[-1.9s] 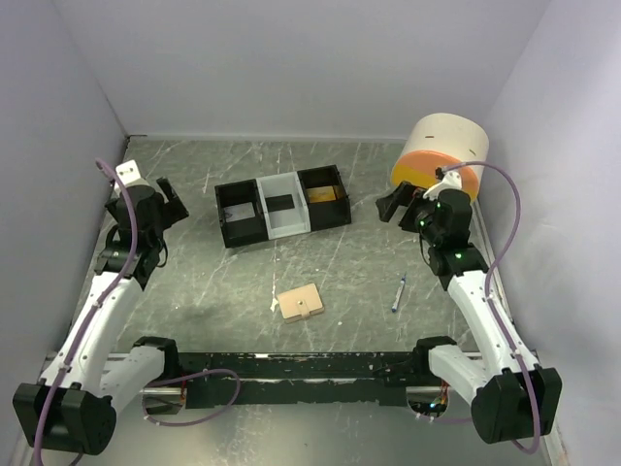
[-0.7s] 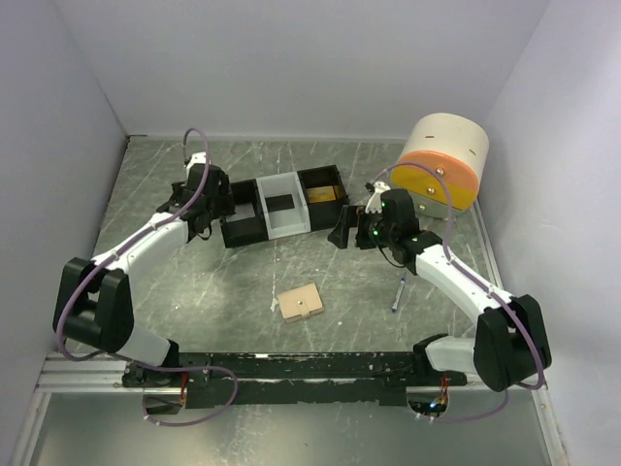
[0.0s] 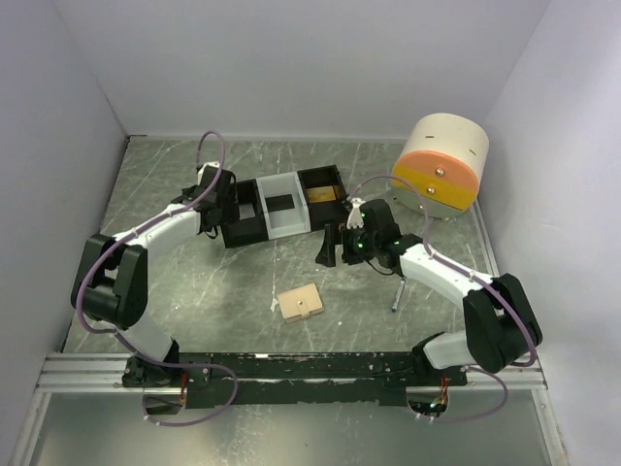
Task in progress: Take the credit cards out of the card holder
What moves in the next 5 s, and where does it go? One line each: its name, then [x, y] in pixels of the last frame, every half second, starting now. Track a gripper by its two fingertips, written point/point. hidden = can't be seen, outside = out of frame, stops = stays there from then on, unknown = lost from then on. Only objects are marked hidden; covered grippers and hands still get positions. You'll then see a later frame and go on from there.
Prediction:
robot's left gripper: [201, 220]/[230, 216] [198, 229]/[227, 226] [198, 225]/[227, 221] [195, 226]/[223, 221] [189, 226]/[217, 220] [193, 210]/[224, 203] [224, 246]/[235, 243] [250, 248]/[263, 246] [243, 264]/[251, 263] [242, 279]/[258, 278] [263, 290]/[281, 293]
robot's right gripper: [316, 260]/[341, 256] [306, 273]/[331, 265] [307, 272]/[332, 265] [304, 276]/[329, 267] [301, 287]/[327, 276] [303, 305]/[327, 290] [301, 306]/[327, 292] [299, 307]/[325, 293] [295, 309]/[314, 297] [297, 307]/[307, 300] [305, 300]/[306, 299]

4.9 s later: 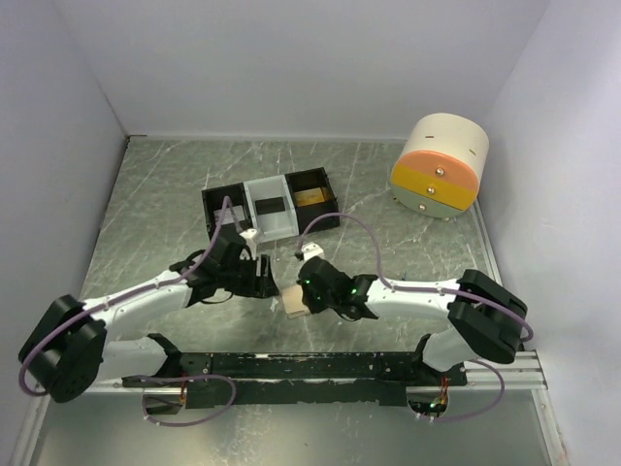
robot's left gripper: [260, 290]/[278, 292] [282, 291]/[296, 294] [280, 299]/[295, 304] [280, 295]/[296, 298] stops
robot's right gripper: [305, 300]/[306, 299] [304, 306]/[305, 305] [302, 303]/[303, 302] [308, 302]/[309, 301] [323, 314]/[335, 311] [309, 301]/[326, 303] [314, 298]/[332, 301] [307, 296]/[327, 300] [307, 299]/[327, 301] [316, 313]/[333, 315] [323, 320]/[338, 322]

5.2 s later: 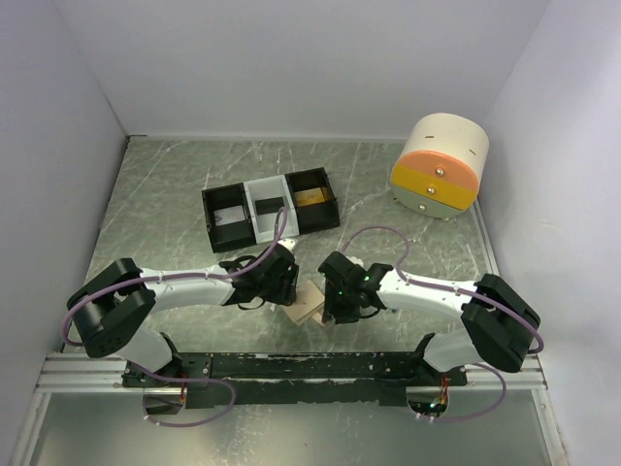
beige card holder: [305, 302] [305, 302] [301, 296] [296, 290] [286, 298] [294, 287] [296, 285] stops
robot's left gripper: [282, 294]/[295, 298] [280, 293]/[295, 298] [278, 292]/[296, 298] [267, 279]/[292, 283] [253, 277]/[278, 277] [253, 279]/[277, 279] [272, 288]/[292, 291] [285, 285]/[299, 287] [303, 285]/[315, 288] [307, 291]/[320, 294] [307, 292]/[320, 295]
robot's right gripper: [324, 319]/[336, 320] [319, 316]/[323, 317] [323, 313]/[324, 313] [297, 282]/[298, 282] [288, 282]/[289, 282] [326, 280]/[327, 280] [330, 290]/[331, 290] [330, 289]/[331, 290] [332, 289]/[334, 289] [327, 269]/[334, 270] [310, 277]/[313, 278]

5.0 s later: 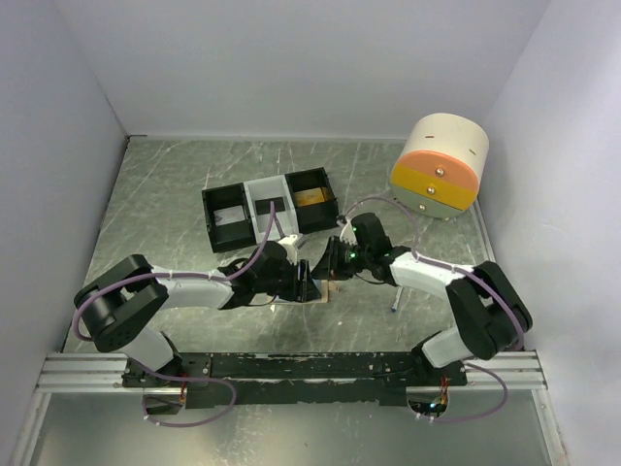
robot's left gripper: [307, 292]/[320, 295] [304, 287]/[319, 291] [283, 285]/[301, 288] [277, 285]/[297, 287] [273, 285]/[293, 288] [276, 286]/[293, 288] [268, 276]/[290, 277] [234, 276]/[261, 270] [231, 278]/[257, 271] stops
robot's right gripper: [310, 275]/[313, 276] [316, 284]/[319, 285] [321, 281]/[325, 282] [321, 281]/[325, 282] [321, 281]/[325, 282] [321, 281]/[325, 282] [318, 260]/[335, 262] [293, 277]/[314, 274] [286, 279]/[308, 275] stops

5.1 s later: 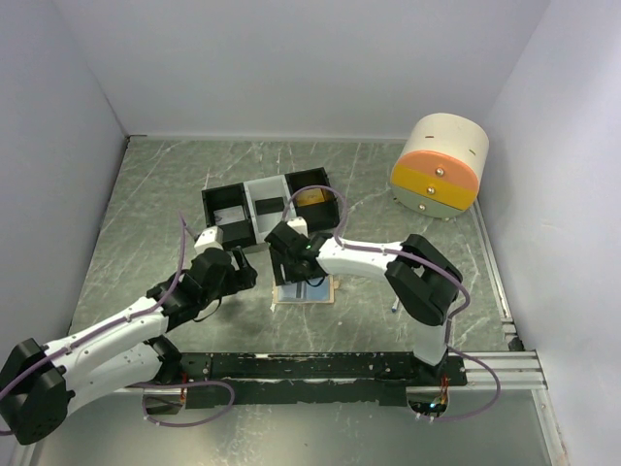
robot's left gripper: [229, 278]/[255, 271] [231, 280]/[257, 274] [250, 276]/[273, 274] [283, 283]/[294, 284] [286, 284]/[297, 285] [282, 287]/[294, 288] [290, 289]/[296, 289] [305, 284]/[314, 287] [307, 283]/[318, 287] [286, 275]/[299, 277] [279, 279]/[293, 280]
robot's right gripper: [282, 280]/[306, 276] [284, 278]/[304, 276] [286, 276]/[304, 276] [287, 275]/[304, 276] [288, 275]/[304, 276] [288, 275]/[304, 277] [289, 276]/[308, 278] [305, 259]/[328, 262] [316, 264]/[331, 267] [308, 273]/[316, 274] [303, 282]/[308, 284]

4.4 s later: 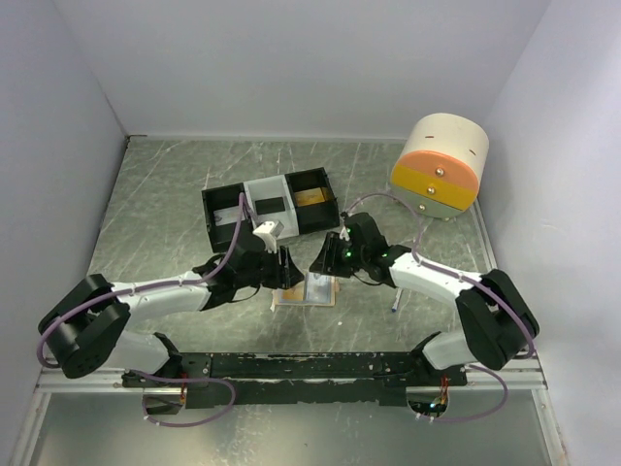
robot's left gripper: [290, 274]/[304, 277] [280, 278]/[293, 280] [286, 281]/[294, 282] [282, 286]/[289, 287] [285, 285]/[289, 286] [285, 285]/[289, 286] [286, 281]/[296, 283] stops
robot's right gripper: [311, 269]/[321, 271] [302, 280]/[308, 282] [303, 283]/[308, 285] [303, 282]/[307, 284] stops

